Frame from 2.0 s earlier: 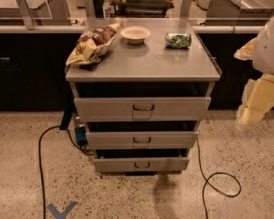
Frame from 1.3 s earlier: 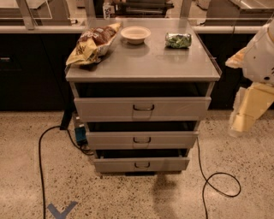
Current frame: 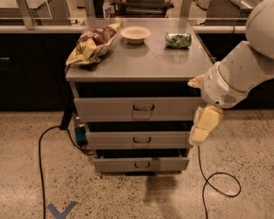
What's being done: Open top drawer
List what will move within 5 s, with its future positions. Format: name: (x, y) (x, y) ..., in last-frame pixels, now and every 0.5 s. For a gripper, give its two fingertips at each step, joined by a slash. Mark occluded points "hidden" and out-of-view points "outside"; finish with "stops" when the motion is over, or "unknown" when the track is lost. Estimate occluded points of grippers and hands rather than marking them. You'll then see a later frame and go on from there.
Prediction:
robot gripper with yellow fingers: (188, 83)/(194, 144) (177, 88)/(182, 144) (168, 90)/(173, 143) (169, 86)/(171, 133) (171, 87)/(173, 134) (169, 89)/(169, 134) (167, 91)/(167, 135) (161, 91)/(161, 133) (159, 92)/(158, 132) (157, 93)/(155, 132) (156, 94)/(154, 132)

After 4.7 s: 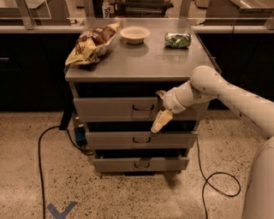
gray drawer with metal handle: (142, 91) (142, 92) (142, 92) (142, 93) (143, 95) (143, 95) (143, 98) (143, 101) (143, 102) (143, 104) (143, 106)
robot gripper with yellow fingers: (156, 93)/(154, 131) (156, 94)/(155, 133) (157, 95)/(156, 134) (157, 96)/(156, 136) (157, 98)/(156, 137) (157, 98)/(156, 137) (157, 103)/(157, 141) (157, 107)/(158, 145) (158, 108)/(158, 147) (159, 112)/(161, 149) (159, 115)/(162, 152)

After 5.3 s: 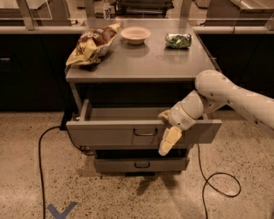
gray drawer with metal handle: (143, 107) (143, 113) (144, 116) (144, 121) (144, 124) (145, 128) (145, 133) (145, 139) (145, 139) (146, 143) (146, 145)
robot gripper with yellow fingers: (158, 116)/(162, 154) (168, 124)/(174, 166) (168, 129)/(174, 172) (169, 135)/(174, 180) (170, 141)/(176, 188) (172, 147)/(178, 195) (172, 154)/(180, 202) (173, 161)/(181, 209) (173, 161)/(182, 211) (177, 170)/(187, 217) (183, 173)/(194, 217)

